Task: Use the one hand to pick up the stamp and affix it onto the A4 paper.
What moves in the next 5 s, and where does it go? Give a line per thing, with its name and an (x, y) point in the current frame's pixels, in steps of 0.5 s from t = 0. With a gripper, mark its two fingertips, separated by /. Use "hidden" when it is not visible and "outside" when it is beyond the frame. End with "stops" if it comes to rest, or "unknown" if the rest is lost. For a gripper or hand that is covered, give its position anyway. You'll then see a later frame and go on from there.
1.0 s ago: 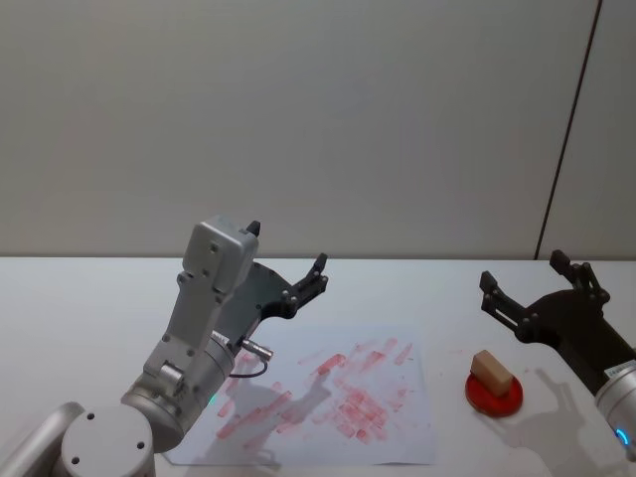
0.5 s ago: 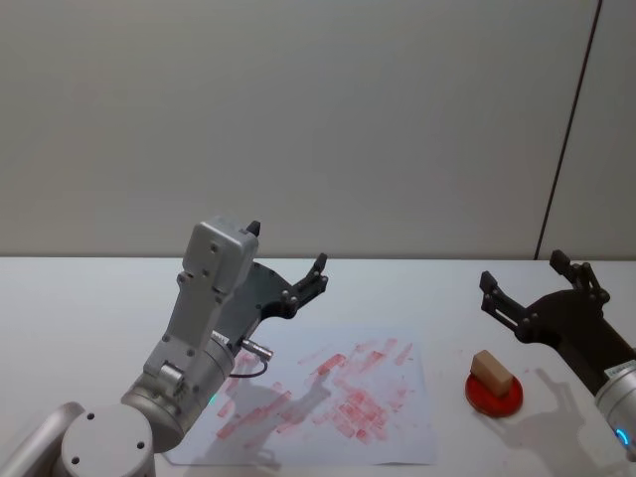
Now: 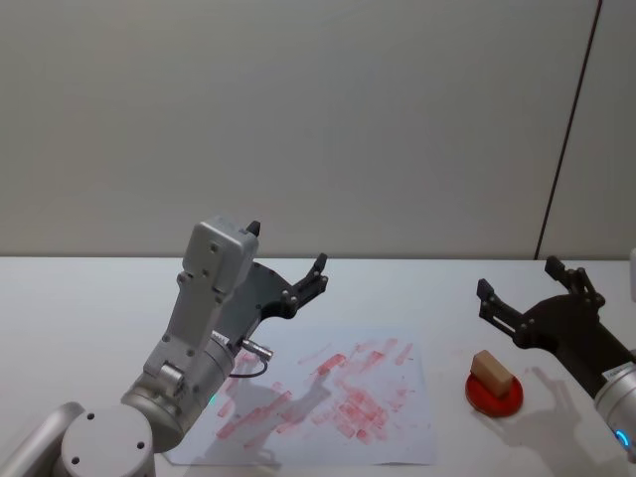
wooden block stamp: (492, 373) (492, 373) (492, 373) (492, 373) (492, 373) (492, 368) (477, 354) (437, 334) (397, 345) (376, 360) (373, 369)
robot's right gripper: (485, 287)/(548, 264) (473, 321)/(531, 293) (467, 351)/(521, 320) (466, 374)/(517, 344) (470, 380)/(508, 358) (486, 376)/(500, 367) (482, 356)/(494, 349) (435, 339)/(446, 330) (392, 347)/(403, 339) (370, 365)/(380, 356) (370, 377)/(380, 368)

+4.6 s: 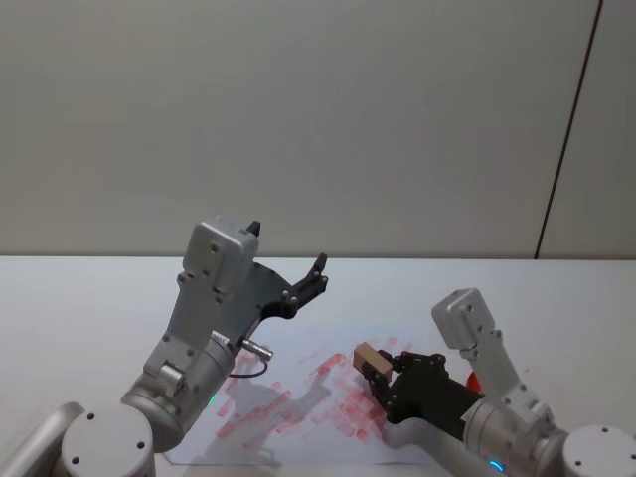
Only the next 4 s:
wooden block stamp: (373, 364) (374, 371) (375, 378) (390, 349) (404, 320) (422, 302) (450, 324) (478, 346) (495, 360)
robot's right gripper: (369, 368)/(379, 359) (370, 378)/(380, 370) (370, 383)/(380, 375) (370, 385)/(380, 376) (380, 332)/(391, 324) (423, 302)/(434, 295) (462, 326)/(474, 318) (482, 351)/(494, 344) (493, 371)/(505, 363)

